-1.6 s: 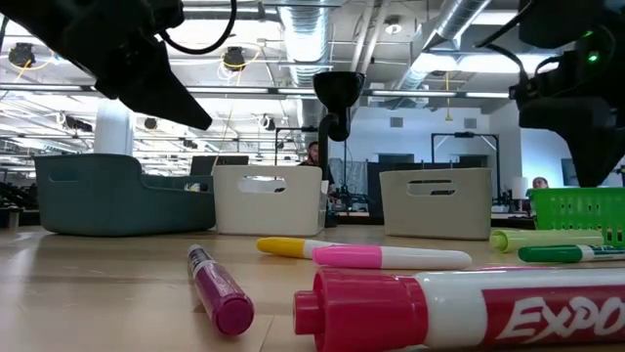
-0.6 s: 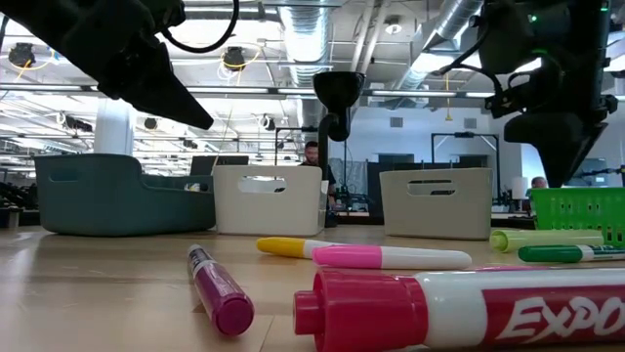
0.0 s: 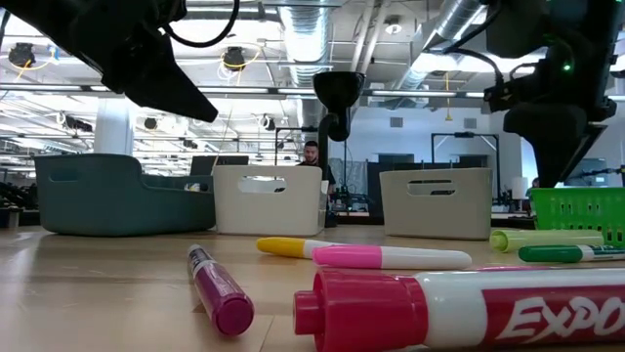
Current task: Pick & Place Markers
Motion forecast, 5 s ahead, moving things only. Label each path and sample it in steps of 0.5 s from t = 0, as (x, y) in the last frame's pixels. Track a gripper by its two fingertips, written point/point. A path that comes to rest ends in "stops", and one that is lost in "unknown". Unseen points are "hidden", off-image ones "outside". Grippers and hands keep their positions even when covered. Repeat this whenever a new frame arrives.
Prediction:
yellow highlighter: (547, 241) (547, 241) (547, 241) (549, 241) (546, 229) (431, 188) (173, 232) (144, 231) (126, 232) (133, 232) (148, 212)
robot's left gripper: (215, 118)/(216, 116) (217, 116)/(217, 114) (217, 115)/(218, 112) (220, 112)/(221, 109) (221, 109)/(222, 106) (223, 107)/(224, 103) (227, 102)/(229, 98) (224, 110)/(221, 104) (178, 118)/(162, 102) (190, 213)/(178, 215) (176, 241)/(170, 244)
robot's right gripper: (545, 190)/(557, 182) (546, 189)/(556, 184) (533, 160)/(523, 164) (536, 244)/(518, 235) (538, 272)/(525, 263) (388, 108)/(383, 114) (281, 54)/(281, 54) (271, 67)/(275, 75) (244, 88)/(250, 93) outside outside

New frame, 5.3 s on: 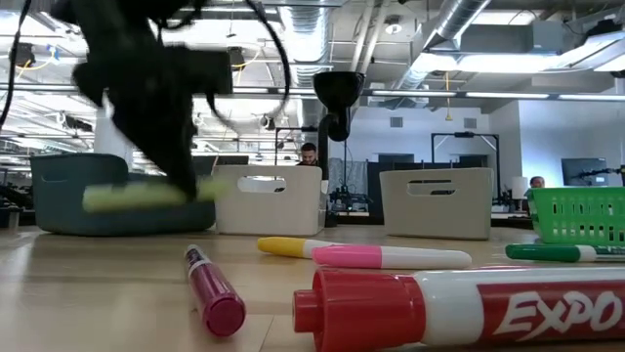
yellow highlighter: (156, 194) (145, 179) (139, 170) hidden hidden hidden hidden hidden hidden hidden hidden
robot's left gripper: (194, 206)/(192, 206) (174, 124)/(177, 123) (146, 175)/(151, 176) (166, 167)/(173, 166) (171, 164)/(178, 162) (199, 140)/(204, 135) (214, 99)/(213, 89) (223, 88)/(214, 76) (226, 88)/(215, 73) (218, 67)/(199, 46) (241, 118)/(218, 103)
robot's right gripper: outside outside/(327, 2) outside/(327, 2) outside/(327, 2) outside/(327, 2) outside/(327, 2) outside/(327, 2) outside/(321, 2) (382, 4)/(380, 31) (399, 60)/(396, 101) (425, 56)/(421, 103)

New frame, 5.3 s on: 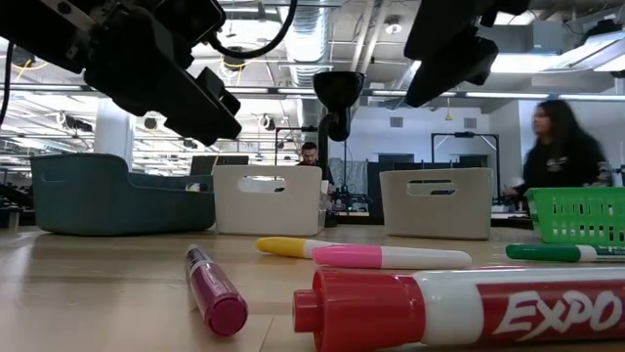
red Expo marker: (474, 309) (474, 309) (477, 312) (475, 308) (446, 218) (408, 80) (357, 107) (306, 133) hidden hidden hidden
white plastic bin: (270, 200) (270, 200) (270, 200) (270, 200) (270, 200) (270, 200) (270, 200) (270, 200) (274, 200) (282, 200) (284, 200)
robot's left gripper: (237, 131)/(215, 117) (242, 134)/(214, 116) (252, 123)/(230, 106) (253, 121)/(231, 103) (253, 121)/(231, 104) (256, 58)/(234, 36) outside (237, 27)/(230, 15) (233, 40)/(226, 28) (234, 38)/(226, 26) (196, 70)/(161, 55)
robot's right gripper: (416, 60)/(414, 103) (495, 9)/(449, 84) outside/(480, 246) outside/(442, 343) (443, 327)/(428, 317) (391, 92)/(387, 96) (364, 76)/(367, 75) (294, 129)/(300, 132) (284, 196)/(290, 198) (277, 185)/(290, 190) (300, 68)/(308, 79)

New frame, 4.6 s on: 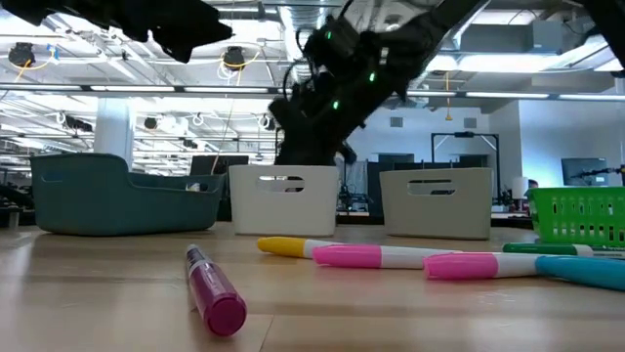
thin magenta marker: (214, 290) (214, 290) (214, 290) (223, 287) (258, 232) (291, 154) (299, 144) (308, 133) (333, 133) (383, 146) (433, 160)
robot's left gripper: (232, 34)/(222, 21) (191, 87)/(153, 72) (218, 137)/(181, 127) (219, 240)/(169, 245) (209, 275)/(191, 277) (238, 139)/(235, 138) (263, 134)/(261, 134) (268, 139)/(266, 139) (271, 140)/(268, 139) (282, 135)/(281, 139) (289, 120)/(284, 118)
robot's right gripper: (272, 172)/(285, 177) (316, 39)/(322, 52) outside/(356, 4) outside/(371, 16) (379, 8)/(377, 24) (380, 68)/(376, 85) (309, 126)/(315, 134) (304, 131)/(307, 134) (306, 138)/(307, 139) (351, 138)/(353, 138) (453, 123)/(457, 123)

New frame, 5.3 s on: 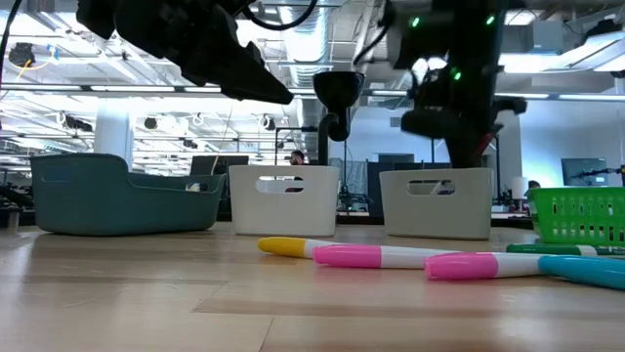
white marker with yellow cap: (318, 250) (318, 250) (318, 250) (318, 250) (318, 250) (318, 249) (315, 225) (300, 159) (281, 122) (281, 124) (306, 118)
robot's left gripper: (291, 100)/(283, 93) (290, 99)/(282, 92) (296, 154)/(282, 151) (307, 213)/(295, 215) (303, 211)/(289, 212) (295, 240)/(280, 245) (295, 250)/(292, 251) (268, 146)/(267, 146) (254, 129)/(253, 128) stops
robot's right gripper: (458, 174)/(461, 173) (441, 204)/(451, 199) (420, 117)/(429, 118) (416, 40)/(419, 51) (425, 39)/(424, 52) (392, 42)/(387, 59) (348, 81)/(346, 94) (314, 117)/(315, 133) (267, 117)/(271, 126) (272, 126)/(273, 129) (283, 139)/(284, 141)

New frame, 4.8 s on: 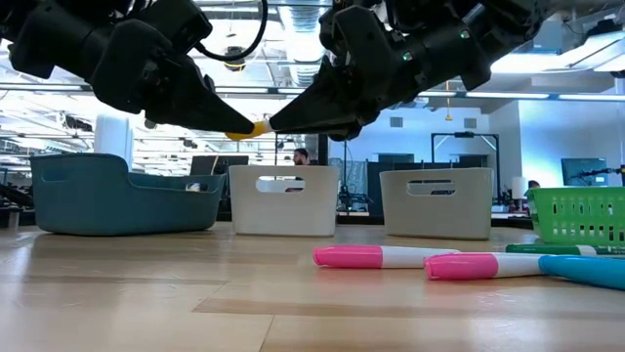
white marker with yellow cap: (281, 124) (344, 108) (485, 115) (598, 135) (598, 190) hidden hidden hidden hidden hidden hidden
white marker with pink cap: (392, 257) (392, 257) (392, 257) (392, 257) (392, 257) (392, 257) (392, 257) (392, 257) (394, 256) (384, 232) (365, 125)
robot's left gripper: (255, 129)/(253, 129) (256, 129)/(253, 128) (255, 129)/(253, 128) (255, 129)/(253, 128) (256, 128)/(254, 126) (269, 92)/(262, 80) (335, 166)/(328, 159) (353, 198)/(341, 192) (360, 261)/(354, 268) (360, 252)/(360, 254) (345, 107)/(345, 104)
robot's right gripper: (272, 126)/(273, 129) (338, 109)/(339, 114) (539, 105)/(541, 108) (600, 132)/(604, 132) (594, 189)/(599, 187) (548, 171)/(560, 169) (496, 109)/(507, 116) (474, 100)/(482, 108) (461, 94)/(470, 102) (424, 90)/(426, 102) (412, 100)/(407, 112)

